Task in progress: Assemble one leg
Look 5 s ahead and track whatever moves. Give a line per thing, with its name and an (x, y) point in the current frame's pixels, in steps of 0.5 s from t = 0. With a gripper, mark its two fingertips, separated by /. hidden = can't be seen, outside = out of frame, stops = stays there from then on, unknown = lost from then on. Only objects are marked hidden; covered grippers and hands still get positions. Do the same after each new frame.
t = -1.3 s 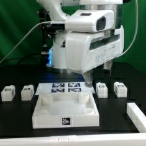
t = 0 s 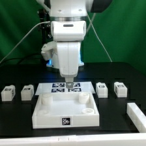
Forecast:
white square tabletop: (66, 110) (66, 110) (66, 110) (66, 110) (66, 111) (66, 112) (66, 113) (92, 117) (105, 120) stops
gripper: (70, 86)/(70, 78) (70, 87)/(67, 78) (64, 96)/(63, 88) (65, 103)/(65, 94) (65, 99)/(65, 97) (65, 98)/(65, 98) (66, 99)/(66, 99) (89, 105)/(88, 104) (97, 108)/(97, 107) (97, 110)/(96, 105) (98, 113)/(95, 103)

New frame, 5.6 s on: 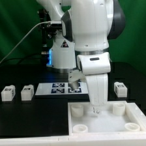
gripper: (98, 113)/(95, 103) (100, 96)/(102, 88) (112, 91)/(129, 85) (115, 91)/(135, 87) (116, 87)/(136, 84) (113, 86)/(133, 82) (112, 88)/(131, 86) (112, 89)/(131, 87) (112, 89)/(131, 88) (112, 89)/(131, 88) (116, 89)/(126, 88)

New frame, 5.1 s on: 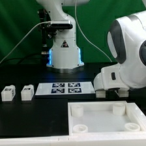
white tagged table leg: (122, 90) (122, 90) (122, 90) (122, 90) (122, 90) (124, 71) (125, 57) (127, 56) (130, 54) (135, 61) (134, 77)
gripper: (117, 89)/(125, 88) (117, 89)/(125, 88) (117, 89)/(125, 88) (117, 89)/(125, 88) (117, 89)/(126, 88) (123, 74)/(131, 73) (120, 57)/(130, 56) (119, 59)/(128, 57) (127, 56)/(138, 55) (128, 58)/(140, 57) (127, 77)/(139, 75)

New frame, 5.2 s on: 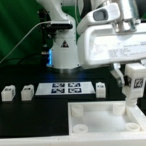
white tagged table leg: (134, 84) (134, 99) (135, 108) (135, 110) (135, 112) stops
gripper: (127, 85)/(138, 83) (129, 104)/(141, 101) (127, 109)/(139, 106) (128, 113)/(139, 110) (123, 114)/(144, 110) (121, 115)/outside (121, 115)/outside (123, 92)/outside (127, 97)/outside (122, 99)/outside (126, 104)/outside

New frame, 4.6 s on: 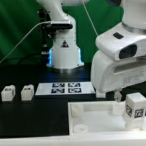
white tagged table leg: (135, 112) (135, 112) (135, 112) (135, 111) (135, 112) (136, 112) (136, 112) (133, 112) (133, 112) (135, 112) (131, 112)
gripper: (123, 100)/outside (126, 104)/outside (123, 111)/outside (130, 108)/(141, 104) (129, 109)/(143, 107) (129, 109)/(143, 107) (129, 109)/(143, 108) (126, 107)/(140, 109) (128, 105)/(137, 110) (137, 105)/(141, 110) (129, 103)/outside

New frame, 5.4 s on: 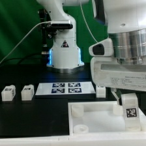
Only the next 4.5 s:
white tagged table leg: (131, 112) (131, 112) (132, 111) (132, 111) (133, 112) (135, 112) (134, 112) (135, 112) (136, 112) (133, 112)
gripper: (125, 105)/outside (121, 109)/outside (126, 108)/outside (129, 108)/(142, 110) (137, 109)/(142, 114) (137, 107)/(144, 118) (127, 105)/outside (124, 108)/outside (129, 110)/outside (142, 110)/(143, 110)

